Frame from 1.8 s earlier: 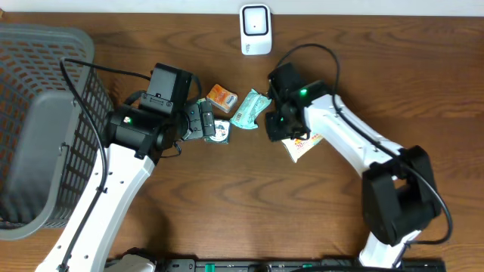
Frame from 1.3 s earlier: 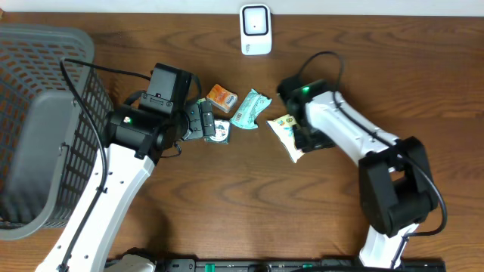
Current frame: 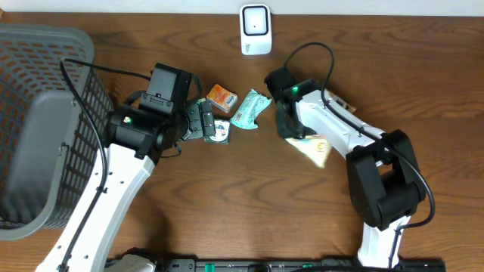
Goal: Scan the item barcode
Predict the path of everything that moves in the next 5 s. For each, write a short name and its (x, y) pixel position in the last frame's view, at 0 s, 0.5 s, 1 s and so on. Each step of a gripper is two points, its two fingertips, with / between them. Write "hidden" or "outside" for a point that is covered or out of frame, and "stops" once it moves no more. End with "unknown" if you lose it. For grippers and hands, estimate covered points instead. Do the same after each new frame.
yellow snack bag: (321, 127) (330, 126) (329, 125) (343, 121) (338, 123) (332, 124) (324, 125) (315, 124) (314, 125) (314, 125) (304, 109)
robot's right gripper: (294, 131)/(309, 129) (305, 110)/(333, 108) (303, 117)/(334, 110) (334, 114)/(335, 114) (299, 106)/(299, 106) (293, 107)/(293, 107) (344, 109)/(356, 117) (321, 106)/(335, 111) (288, 114)/(319, 108) (292, 128)/(321, 124) (303, 121)/(303, 121)

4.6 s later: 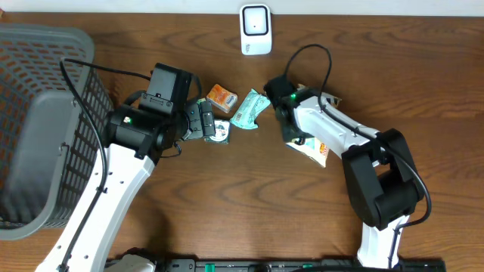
yellow snack bag: (314, 125) (302, 105) (296, 93) (314, 114) (319, 119) (318, 117) (316, 114) (324, 71) (313, 127) stops
robot's right gripper: (299, 131)/(320, 128) (291, 113)/(291, 113) (295, 106)/(295, 106) (337, 108)/(346, 117) (319, 92)/(347, 98) (308, 103)/(327, 106) (310, 105)/(310, 105) (323, 41)/(323, 41) (318, 83)/(318, 83) (318, 94)/(347, 94) (307, 125)/(321, 125)

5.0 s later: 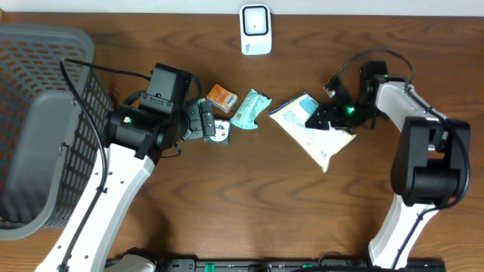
yellow snack bag: (312, 130) (303, 130) (306, 66) (290, 61) (275, 56) (282, 59) (310, 76) (324, 93) (322, 108) (296, 119) (306, 123)
robot's right gripper: (307, 125)/(321, 125) (301, 122)/(301, 122) (308, 60)/(308, 60) (284, 30)/(284, 30) (277, 39)/(277, 39) (276, 37)/(276, 37) (298, 64)/(298, 64) (337, 94)/(337, 94) (316, 98)/(316, 98) (286, 114)/(292, 112) (302, 118)/(302, 118)

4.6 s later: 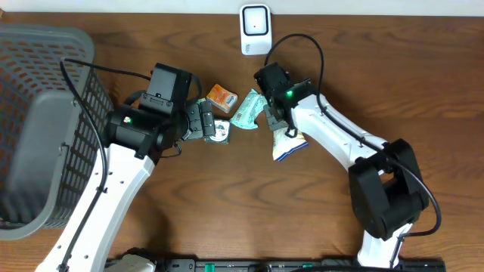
yellow snack bag: (291, 121) (309, 123) (328, 125) (317, 122) (299, 121) (295, 121) (294, 109) (282, 69) (261, 15) (256, 19) (318, 11)
robot's right gripper: (286, 114)/(286, 114) (315, 118)/(315, 118) (332, 117)/(332, 117) (288, 121)/(310, 113) (277, 109)/(308, 103) (291, 110)/(319, 113) (299, 119)/(300, 119) (288, 43)/(289, 43) outside (267, 7)/(268, 7) outside

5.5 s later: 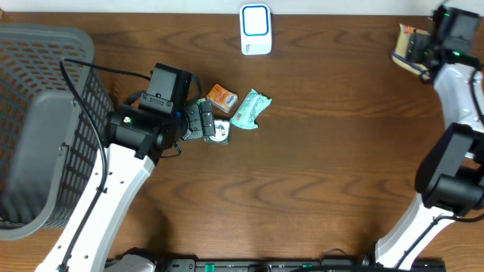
yellow snack bag: (416, 50) (424, 50) (432, 51) (439, 51) stops
teal packet: (250, 109) (250, 109) (250, 109) (250, 109) (246, 111) (251, 106) (262, 63) (268, 49) (272, 54) (292, 77) (319, 110)
robot's right gripper: (420, 45)/(454, 49) (373, 55)/(393, 59) (276, 88)/(296, 90) (250, 99)/(270, 104) (251, 111)/(251, 111) (257, 104)/(257, 104) (271, 60)/(271, 60) (276, 49)/(276, 49) (276, 49)/(276, 49) (291, 69)/(291, 69) (330, 104)/(330, 104)

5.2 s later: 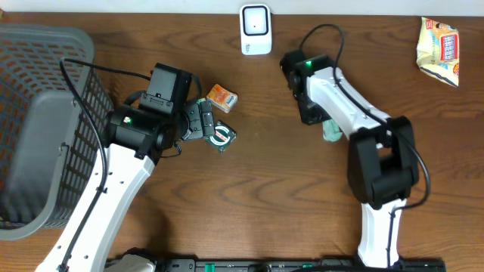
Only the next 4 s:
teal packet: (330, 124) (312, 133) (312, 133) (311, 133) (285, 72) (268, 24) (292, 22) (335, 40) (379, 57)
robot's right gripper: (330, 116)/(330, 116) (287, 126)/(300, 121) (303, 126)/(325, 121) (310, 134)/(314, 133) (288, 68)/(288, 68) (264, 25)/(265, 25) (263, 25)/(264, 25) (275, 25)/(275, 25) (384, 54)/(384, 54)

